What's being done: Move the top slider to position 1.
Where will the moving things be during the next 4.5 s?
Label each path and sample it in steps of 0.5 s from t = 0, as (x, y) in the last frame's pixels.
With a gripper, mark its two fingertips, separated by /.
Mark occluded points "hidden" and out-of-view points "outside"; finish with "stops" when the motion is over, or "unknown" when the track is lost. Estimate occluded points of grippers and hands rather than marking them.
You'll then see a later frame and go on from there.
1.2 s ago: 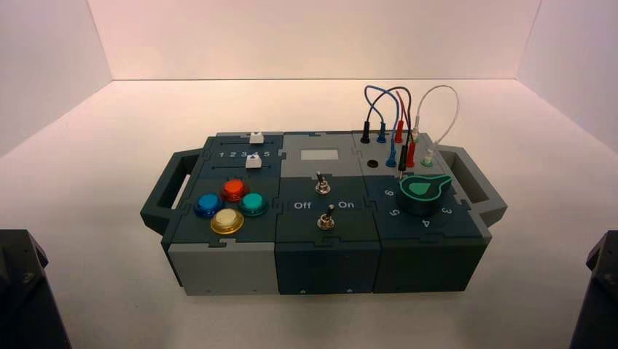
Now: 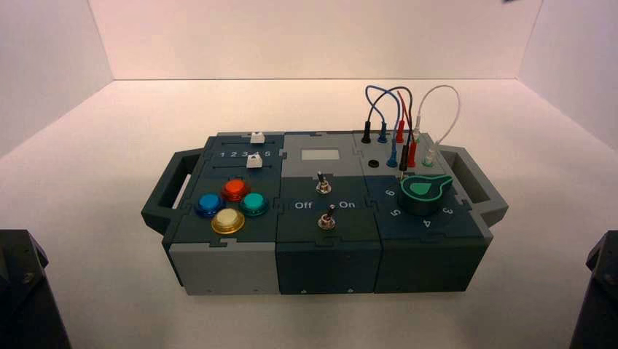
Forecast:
white slider knob: (257, 138) (257, 138) (257, 138) (257, 138) (257, 138) (257, 138) (255, 138) (244, 138) (233, 139) (227, 139)
robot's left gripper: outside outside (103, 28)/(103, 28) (106, 40)/(106, 40) (111, 55)/(111, 55) (114, 61)/(115, 61) (116, 63)/(116, 63) (117, 65)/(117, 65) stops
robot's right gripper: outside (472, 8)/(472, 8) (389, 38)/(389, 38) (317, 72)/(317, 72) (287, 112)/(287, 113) (268, 125)/(268, 125) (273, 139)/(273, 140) (263, 136)/(264, 136) (247, 137)/(247, 137) (232, 138)/(233, 138)

